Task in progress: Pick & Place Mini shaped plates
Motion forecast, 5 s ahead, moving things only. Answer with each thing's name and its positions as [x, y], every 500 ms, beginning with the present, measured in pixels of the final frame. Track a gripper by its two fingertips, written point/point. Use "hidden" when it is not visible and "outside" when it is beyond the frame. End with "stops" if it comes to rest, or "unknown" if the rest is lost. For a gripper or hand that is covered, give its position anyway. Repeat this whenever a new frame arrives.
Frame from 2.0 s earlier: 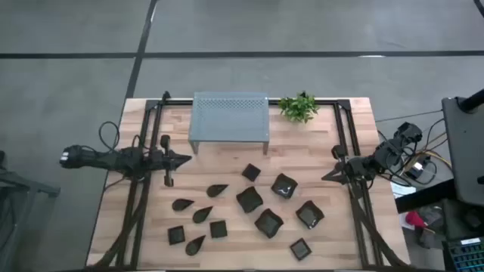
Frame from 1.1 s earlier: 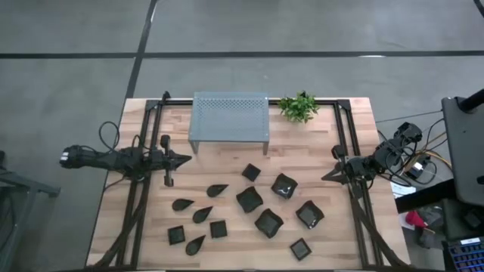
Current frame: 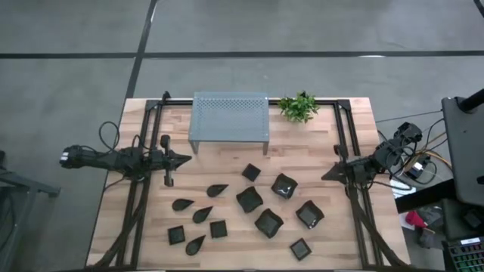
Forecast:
black wavy square plate: [284, 186] [284, 186] [284, 186] [284, 186] [284, 186] [284, 186] [284, 186] [277, 174] [267, 159] [259, 143] [256, 124]
robot's right gripper: [322, 180]/[322, 180] [335, 175]/[335, 175] [303, 189]/[303, 189] [285, 200]/[285, 191] [281, 205]/[281, 198] [276, 200]/[278, 194] [277, 198]/[279, 192] [278, 195]/[278, 195] [267, 183]/[267, 183] [257, 149]/[257, 149] [255, 125]/[255, 125]

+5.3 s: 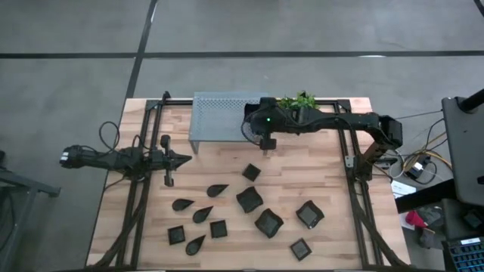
black wavy square plate: [310, 215] [310, 215] [310, 215] [310, 215] [310, 215] [310, 215] [312, 210] [312, 209] [312, 210] [310, 207] [307, 201]
robot's right gripper: [254, 124]/[254, 124] [254, 123]/[254, 123] [254, 122]/[254, 122] [255, 124]/[255, 119] [261, 151]/[261, 145] [279, 190]/[280, 186] [293, 218]/[295, 213] [298, 227]/[301, 221] [299, 225]/[302, 220] [300, 223]/[302, 219] [301, 213]/[301, 213]

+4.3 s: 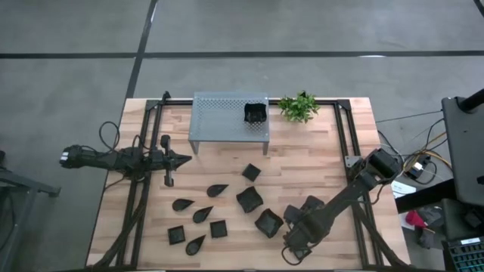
black wavy square plate: [312, 210] [308, 203] [299, 190] [280, 167] [262, 144] [254, 127] [254, 115] [254, 106] stops
robot's right gripper: [300, 224]/[302, 219] [301, 221]/[301, 220] [290, 202]/[290, 202] [273, 172]/[273, 172] [261, 151]/[261, 151] [252, 135]/[252, 135] [252, 118]/[252, 118] stops

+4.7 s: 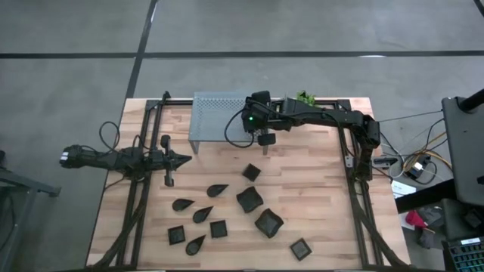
robot's right gripper: [256, 118]/[256, 118] [255, 118]/[255, 117] [256, 119]/[255, 113] [254, 122]/[254, 116] [249, 143]/[248, 136] [248, 189]/[246, 183] [256, 212]/[254, 207] [257, 217]/[256, 214] [254, 229]/[251, 225] [250, 222]/[247, 217] [250, 219]/[247, 213]

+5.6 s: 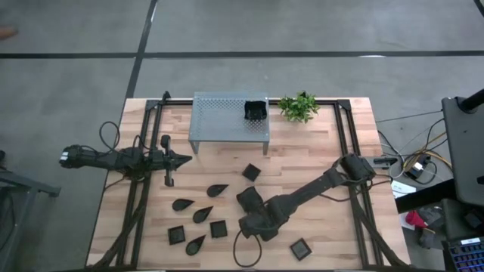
black wavy square plate: [250, 199] [249, 198] [249, 197] [249, 197] [248, 195] [248, 191] [247, 187] [250, 153] [255, 112] [255, 109] [255, 105]
robot's right gripper: [251, 217]/[248, 212] [251, 211]/[250, 210] [248, 210]/[248, 210] [250, 212]/[248, 207] [252, 212]/[249, 205] [251, 207]/[251, 207] [247, 200]/[247, 200] [250, 173]/[250, 173] [253, 124]/[253, 124] [256, 115]/[256, 115] [253, 115]/[253, 115]

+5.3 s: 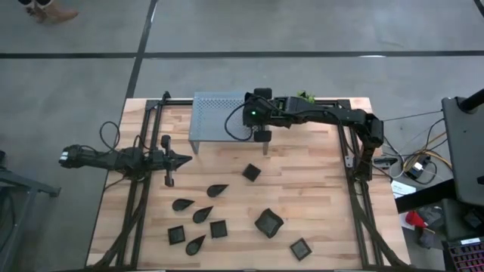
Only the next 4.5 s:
robot's right gripper: [253, 114]/[253, 114] [253, 116]/[253, 114] [248, 125]/[248, 120] [243, 148]/[243, 143] [244, 159]/[244, 155] [247, 168]/[247, 164] [260, 178]/[260, 175] [267, 218]/[265, 214] [272, 234]/[267, 227] [277, 237]/[273, 231]

